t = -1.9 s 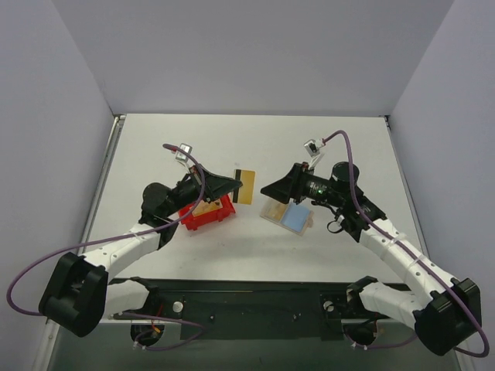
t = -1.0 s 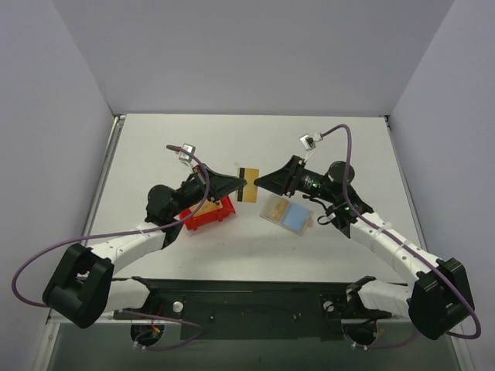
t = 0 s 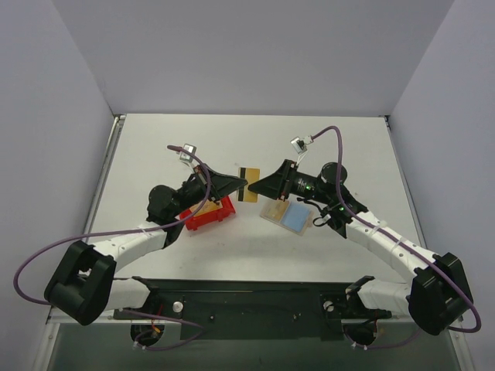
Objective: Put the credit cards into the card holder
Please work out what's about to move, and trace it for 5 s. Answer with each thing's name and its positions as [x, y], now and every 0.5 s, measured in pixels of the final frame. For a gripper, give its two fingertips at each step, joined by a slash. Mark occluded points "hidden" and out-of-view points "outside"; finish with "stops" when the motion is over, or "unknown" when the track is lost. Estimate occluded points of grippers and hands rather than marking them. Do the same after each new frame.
gold credit card with black stripe: [248, 185] [249, 186] [277, 183] [281, 190] [284, 192] [287, 195] [301, 189] [300, 189] [300, 193] [298, 199] [289, 200]
red plastic bin: [207, 212] [207, 212] [207, 212] [204, 203] [204, 199] [204, 195] [218, 175] stops
robot's left gripper: [246, 179]/[246, 179] [247, 180]/[247, 180] [234, 188]/[240, 186] [215, 241]/[215, 241] [197, 241]/[197, 241] [189, 218]/[189, 218] [205, 187]/[205, 187] [212, 197]/[212, 197] [213, 193]/[213, 193] [213, 193]/[213, 193] [208, 193]/[208, 193]
robot's right gripper: [249, 186]/[251, 185] [250, 186]/[250, 186] [276, 184]/[277, 184] [280, 191]/[281, 191] [282, 193]/[283, 193] [286, 196]/[287, 196] [300, 186]/[301, 186] [302, 189]/[303, 188] [298, 196]/[299, 195] [300, 199]/[301, 198] [288, 204]/[289, 203]

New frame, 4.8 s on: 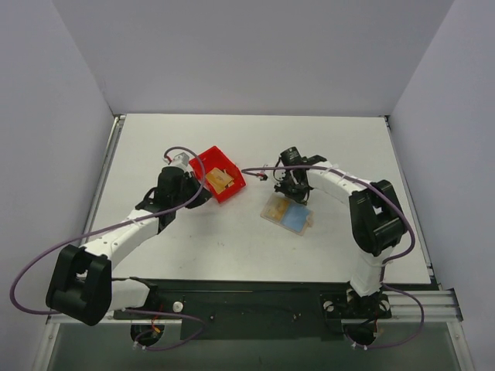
gold credit card with black stripe: [292, 197] [281, 207] [270, 217] [268, 223] [279, 227] [286, 242] [291, 252] [293, 255] [288, 256] [282, 256] [279, 256]
beige card holder with blue sleeves: [287, 215] [280, 232] [274, 249] [270, 259] stops
robot's left gripper: [211, 194]/[211, 194] [202, 192]/[202, 192] [200, 196]/[200, 196] [200, 197]/[200, 197] [239, 218]/[239, 218] [262, 244]/[262, 244] [268, 254]/[268, 254] [269, 258]/[269, 258] [270, 258]/[270, 258] [269, 258]/[269, 258] [273, 247]/[273, 247]
robot's right gripper: [295, 200]/[295, 199] [277, 217]/[278, 215] [267, 239]/[267, 238] [268, 210]/[269, 209] [279, 230]/[280, 230] [283, 243]/[284, 243] [289, 253]/[291, 253] [291, 256]/[292, 256] [287, 256]/[288, 257] [279, 256]/[280, 257] [275, 257]/[276, 257]

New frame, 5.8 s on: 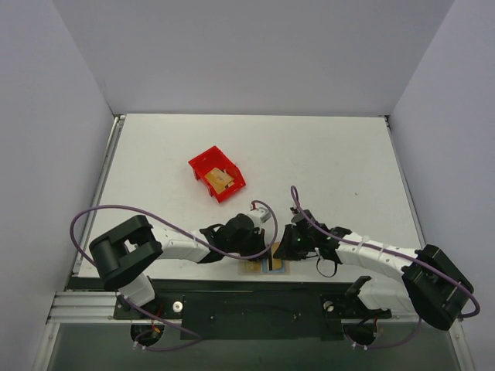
gold credit card with black stripe: [277, 256] [280, 257] [284, 258] [286, 258] [287, 257] [288, 256] [289, 257] [289, 259] [287, 260] stops
robot's right gripper: [275, 256]/[276, 257] [284, 256]/[285, 256] [287, 257]/[288, 257] [282, 258]/[283, 259] [285, 256]/[286, 257] [289, 255]/[290, 255] [287, 257]/[288, 257] [287, 259]/[288, 259] [285, 260]/[286, 260] stops

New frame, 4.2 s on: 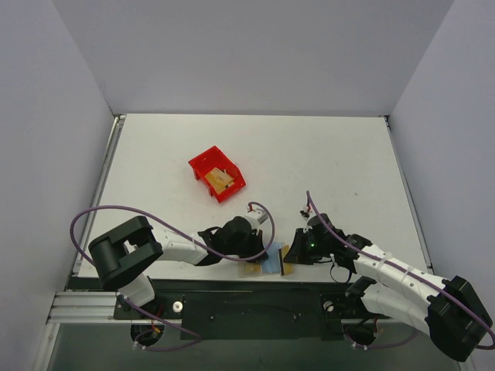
gold credit card with black stripe: [286, 260] [285, 260] [284, 258] [284, 256] [284, 255] [284, 254] [283, 256] [279, 257] [274, 258] [262, 263] [256, 257]
robot's left gripper: [266, 257]/[266, 257] [267, 257]/[267, 257] [267, 257]/[267, 257] [267, 257]/[267, 257] [267, 257]/[267, 257] [267, 257]/[267, 257] [268, 256]/[268, 256] [263, 256]/[263, 256] [257, 247]/[257, 247] [245, 233]/[245, 233] [239, 234]/[239, 234]
robot's right gripper: [284, 260]/[285, 260] [282, 260]/[284, 260] [283, 255]/[285, 255] [282, 252]/[283, 253] [281, 254]/[282, 254] [281, 254]/[282, 254] [280, 253]/[281, 253] [276, 258]/[277, 258] [272, 259]/[273, 259] [259, 261]/[260, 261] [250, 262]/[251, 262]

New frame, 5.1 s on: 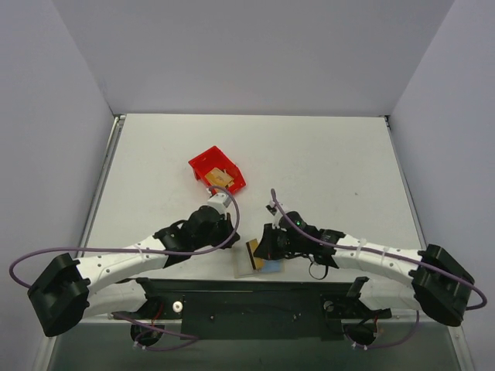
gold credit card with black stripe: [255, 254] [267, 248] [264, 254] stops
robot's left gripper: [238, 236]/[238, 236] [232, 246]/[232, 246] [230, 253]/[230, 253] [234, 257]/[234, 257] stops
robot's right gripper: [254, 254]/[255, 254] [265, 248]/[266, 247] [264, 255]/[265, 255] [263, 253]/[264, 253] [262, 254]/[263, 254] [262, 257]/[263, 257] [260, 258]/[261, 258] [257, 259]/[258, 259] [262, 257]/[263, 257] stops

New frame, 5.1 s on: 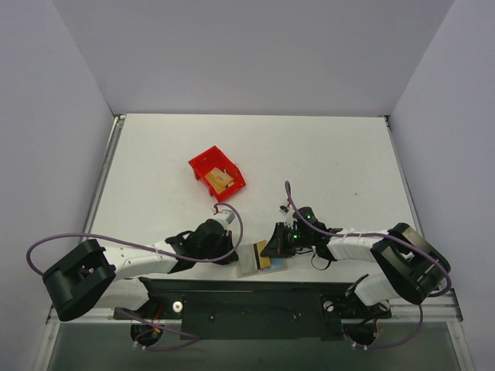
gold credit card with black stripe: [262, 255] [261, 255] [263, 256] [264, 258] [263, 259] [261, 260] [258, 261] [260, 261] [259, 261] [257, 261] [253, 262]

